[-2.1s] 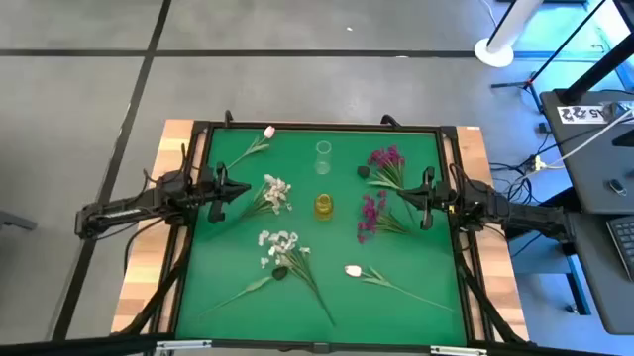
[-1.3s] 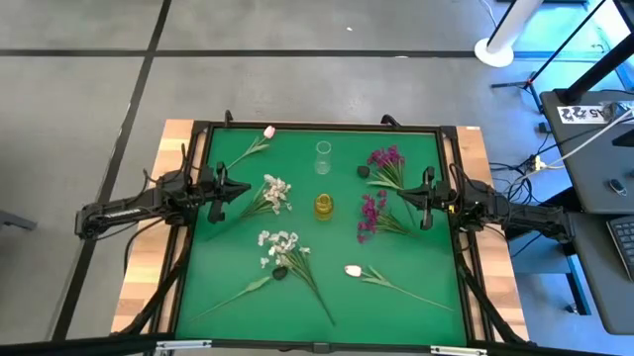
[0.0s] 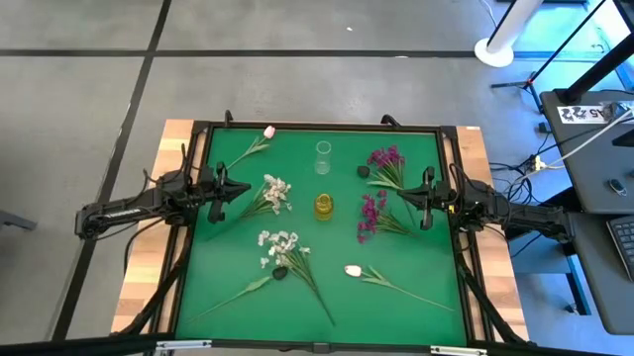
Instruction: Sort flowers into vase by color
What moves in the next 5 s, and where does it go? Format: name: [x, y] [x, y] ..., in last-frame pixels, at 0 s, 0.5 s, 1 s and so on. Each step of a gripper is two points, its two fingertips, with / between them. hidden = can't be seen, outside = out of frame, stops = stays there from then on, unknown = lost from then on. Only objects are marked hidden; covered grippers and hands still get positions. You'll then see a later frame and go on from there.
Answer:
robot's left gripper: [250, 188]/[250, 188] [250, 188]/[250, 188] [250, 188]/[250, 188] [250, 188]/[250, 188] [250, 188]/[250, 188] [247, 184]/[247, 184] [255, 175]/[255, 177] [264, 178]/[267, 184] [246, 158]/[253, 162] [244, 148]/[251, 151] [248, 147]/[254, 151]

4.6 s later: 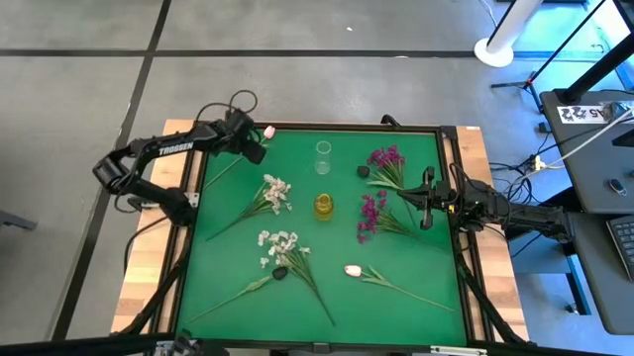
pink tulip: [245, 154] [245, 154] [245, 154] [249, 150] [271, 131] [294, 112] [322, 101] [329, 102] [324, 101] [318, 104] [319, 111]
robot's left gripper: [246, 143]/[252, 147] [247, 150]/[253, 154] [245, 154]/[252, 158] [241, 156]/[243, 158] [254, 153]/[254, 153] [287, 119]/[287, 119] [329, 106]/[329, 106] [330, 115]/[330, 115] [326, 111]/[326, 111] [318, 113]/[318, 113] [320, 122]/[320, 122]

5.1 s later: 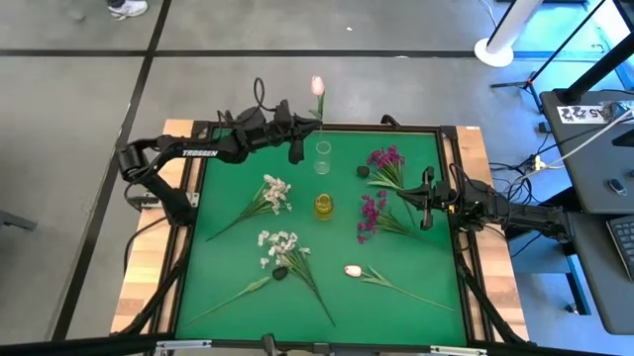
pink tulip: [320, 113] [324, 124] [325, 132] [327, 133] [331, 135] [335, 139] stops
robot's left gripper: [321, 123]/[321, 123] [326, 127]/[326, 127] [324, 135]/[326, 141] [309, 136]/[314, 147] [295, 167]/[298, 181] [273, 190]/[278, 203] [250, 201]/[258, 212] [239, 204]/[248, 213] [240, 198]/[249, 207] [238, 205]/[247, 214] [241, 210]/[248, 221]

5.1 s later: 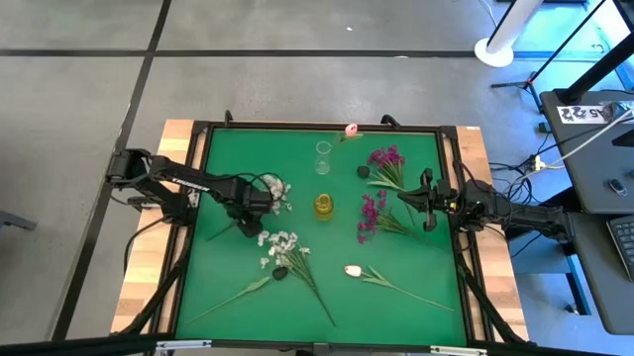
white flower bunch: [261, 204] [261, 204] [270, 185] [289, 144] [304, 112] [313, 107] [319, 115] [323, 123] stops
robot's left gripper: [236, 212]/[244, 222] [239, 216]/[244, 223] [245, 211]/[245, 211] [287, 166]/[287, 167] [315, 130]/[315, 130] [321, 123]/[321, 123] [323, 131]/[324, 132] [320, 140]/[321, 143] [317, 137]/[323, 146] [284, 156]/[291, 166] [283, 189]/[289, 200]

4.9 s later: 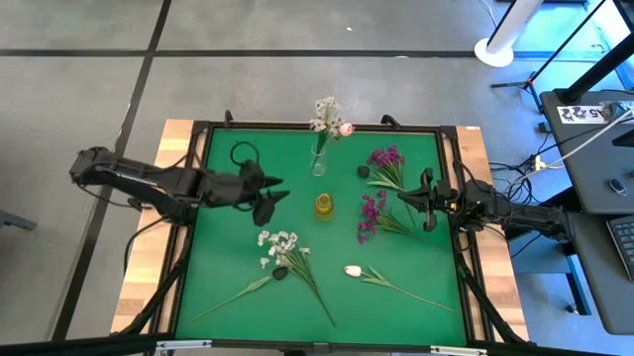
robot's left gripper: [283, 183]/[288, 194] [286, 213]/[292, 223] [291, 239]/[296, 249] [282, 242]/[287, 255] [285, 227]/[290, 241] [289, 236]/[292, 253] [291, 241]/[293, 259] [285, 235]/[286, 251] stops
robot's right gripper: [398, 197]/[398, 197] [399, 197]/[399, 197] [399, 197]/[399, 197] [404, 206]/[403, 203] [396, 217]/[394, 209] [390, 223]/[391, 216] [390, 228]/[389, 220] [394, 231]/[396, 216] [400, 233]/[403, 217] [398, 229]/[398, 226] [385, 226]/[385, 226]

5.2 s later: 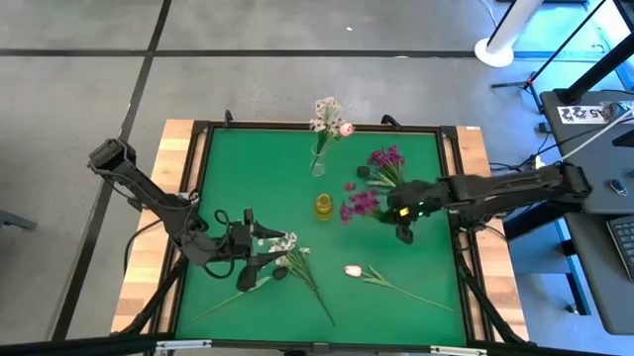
purple flower bunch: [375, 210] [389, 194] [369, 202] [361, 195] [354, 187] [347, 183] [340, 185] [334, 188] [329, 199] [324, 202] [324, 202]
robot's left gripper: [285, 236]/[286, 252] [283, 226]/[286, 242] [285, 201]/[291, 214] [285, 180]/[290, 193] [280, 185]/[283, 196] [280, 185]/[283, 197] [280, 185]/[283, 197] [280, 186]/[283, 197] [281, 188]/[284, 199] [280, 190]/[283, 202] [280, 194]/[283, 205]
robot's right gripper: [380, 220]/[380, 219] [368, 201]/[368, 201] [343, 208]/[343, 207] [336, 188]/[335, 188] [329, 191]/[329, 191] [329, 185]/[329, 184] [322, 190]/[322, 189] [322, 197]/[320, 189] [330, 204]/[327, 191] [357, 204]/[355, 190] [384, 192]/[391, 181]

